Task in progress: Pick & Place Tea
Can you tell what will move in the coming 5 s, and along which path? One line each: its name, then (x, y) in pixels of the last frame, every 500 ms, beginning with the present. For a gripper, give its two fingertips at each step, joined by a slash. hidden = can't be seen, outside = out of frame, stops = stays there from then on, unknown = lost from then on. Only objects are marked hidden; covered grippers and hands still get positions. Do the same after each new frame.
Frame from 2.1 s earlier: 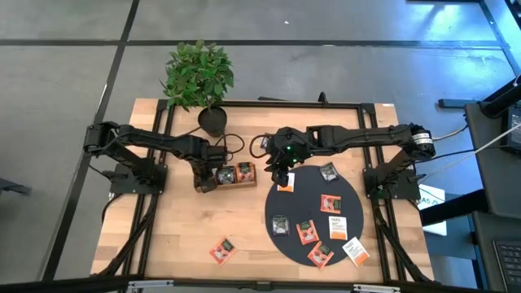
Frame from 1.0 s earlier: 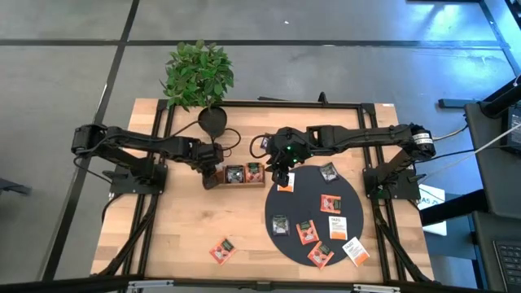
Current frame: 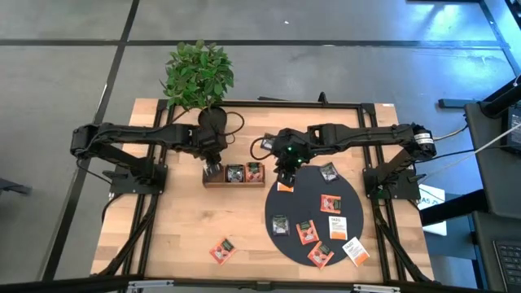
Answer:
white and orange tea packet: (286, 182) (286, 182) (286, 182) (285, 182) (285, 182) (285, 182) (285, 182) (282, 184) (279, 186) (276, 187) (273, 187)
robot's left gripper: (219, 154)/(221, 159) (240, 156)/(242, 161) (255, 170)/(256, 175) (258, 177)/(259, 182) (259, 176)/(260, 181) (259, 174)/(260, 180) (259, 173)/(260, 179) (259, 173)/(260, 178) (259, 173)/(260, 178) (254, 178)/(256, 184) (256, 182)/(257, 188)
robot's right gripper: (275, 172)/(277, 166) (288, 179)/(291, 173) (291, 181)/(295, 178) (288, 182)/(292, 179) (291, 179)/(295, 177) (290, 176)/(295, 174) (291, 176)/(295, 174) (289, 179)/(293, 177) (285, 182)/(289, 180) (280, 184)/(284, 182) (281, 180)/(282, 180)

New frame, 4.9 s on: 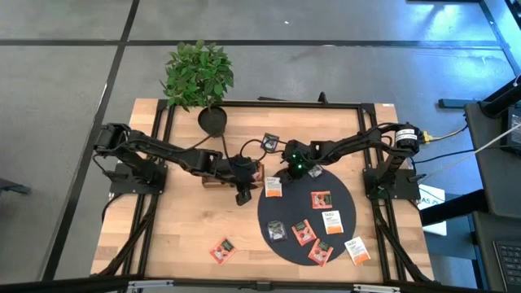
white and orange tea packet: (274, 187) (273, 188) (273, 188) (272, 189) (272, 189) (272, 187) (274, 186) (275, 186) (275, 186) (274, 182) (263, 179)
robot's left gripper: (256, 182)/(257, 188) (257, 182)/(258, 188) (266, 188)/(268, 193) (269, 193)/(271, 198) (265, 190)/(267, 196) (266, 187)/(268, 192) (268, 187)/(270, 192) (269, 189)/(271, 195) (270, 189)/(271, 195) (269, 179)/(271, 184) (243, 163)/(245, 169)
robot's right gripper: (280, 181)/(282, 180) (281, 181)/(281, 181) (281, 182)/(281, 182) (281, 183)/(281, 183) (279, 183)/(281, 182) (276, 185)/(281, 183) (276, 183)/(280, 181) (276, 184)/(281, 183) (277, 184)/(279, 183) (278, 181)/(278, 181) (272, 155)/(272, 155)

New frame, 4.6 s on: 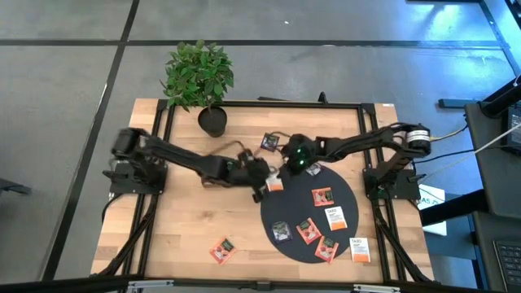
white and orange tea packet: (274, 181) (261, 179) (250, 181) (244, 187) (241, 186) (234, 184) (220, 178) (212, 165) stops
robot's left gripper: (266, 171)/(269, 177) (238, 164)/(241, 169) (237, 168)/(238, 173) (236, 181)/(236, 186) (236, 183)/(236, 186) (233, 185)/(233, 185) (218, 174)/(218, 174) (211, 161)/(211, 161) (211, 163)/(211, 163) stops
robot's right gripper: (277, 177)/(277, 176) (269, 156)/(269, 156) (254, 181)/(254, 181) (245, 183)/(245, 183) (244, 182)/(244, 182) (245, 185)/(245, 184) (254, 179)/(253, 172) stops

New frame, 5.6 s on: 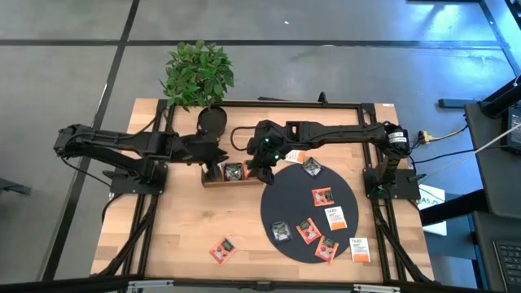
orange tea packet: (222, 251) (222, 251) (222, 251) (222, 251) (222, 251) (222, 251) (222, 251) (222, 251) (224, 248) (227, 243) (229, 242)
robot's left gripper: (228, 154)/(229, 158) (237, 148)/(238, 152) (238, 146)/(240, 150) (238, 165)/(239, 169) (232, 213)/(232, 217) (224, 243)/(225, 248) (219, 251)/(220, 256) (218, 252)/(218, 256) (227, 239)/(228, 243) (226, 239)/(227, 243) (231, 232)/(232, 236)
robot's right gripper: (248, 177)/(248, 169) (240, 180)/(240, 172) (240, 181)/(241, 174) (241, 189)/(241, 182) (240, 198)/(239, 189) (241, 207)/(240, 198) (239, 229)/(239, 222) (232, 237)/(235, 229) (233, 242)/(238, 234) (231, 234)/(236, 227) (239, 238)/(245, 231)

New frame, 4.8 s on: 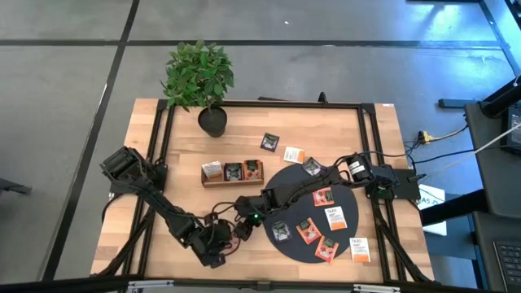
orange tea packet: (229, 243) (230, 240) (232, 236) (238, 211) (245, 176) (250, 173) (254, 172) stops
robot's left gripper: (228, 238)/(229, 241) (233, 230)/(234, 234) (232, 232)/(233, 235) (228, 216)/(229, 220) (226, 200)/(227, 204) (230, 187)/(231, 192) (230, 185)/(232, 189) (230, 185)/(232, 189) (233, 186)/(234, 190) (255, 206)/(255, 211) (271, 228)/(270, 233)
robot's right gripper: (238, 236)/(244, 229) (241, 238)/(247, 231) (243, 233)/(245, 231) (245, 213)/(245, 213) (255, 164)/(255, 164) (261, 160)/(261, 159) (261, 162)/(261, 162) (262, 164)/(261, 160) (268, 174)/(268, 168) (275, 206)/(274, 200) (280, 219)/(279, 213)

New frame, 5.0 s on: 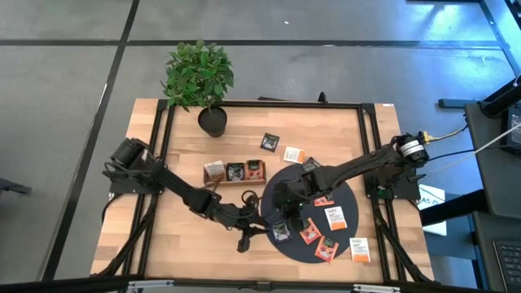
black tea packet: (281, 232) (281, 232) (281, 232) (281, 232) (281, 232) (280, 231) (279, 230) (281, 230) (280, 227) (273, 211) (252, 194)
robot's left gripper: (271, 228)/(270, 233) (282, 245)/(281, 250) (279, 240)/(279, 244) (277, 233)/(278, 238) (276, 232)/(277, 236) (277, 231)/(278, 235) (277, 231)/(278, 235) (277, 231)/(277, 235) (278, 232)/(278, 236) (264, 220)/(265, 224) (250, 207)/(250, 211)
robot's right gripper: (280, 219)/(279, 213) (284, 225)/(283, 217) (284, 227)/(282, 215) (283, 226)/(282, 214) (284, 227)/(285, 216) (284, 232)/(286, 223) (283, 228)/(285, 222) (281, 227)/(282, 223) (282, 225)/(282, 225) (276, 206)/(276, 206) (251, 184)/(251, 184)

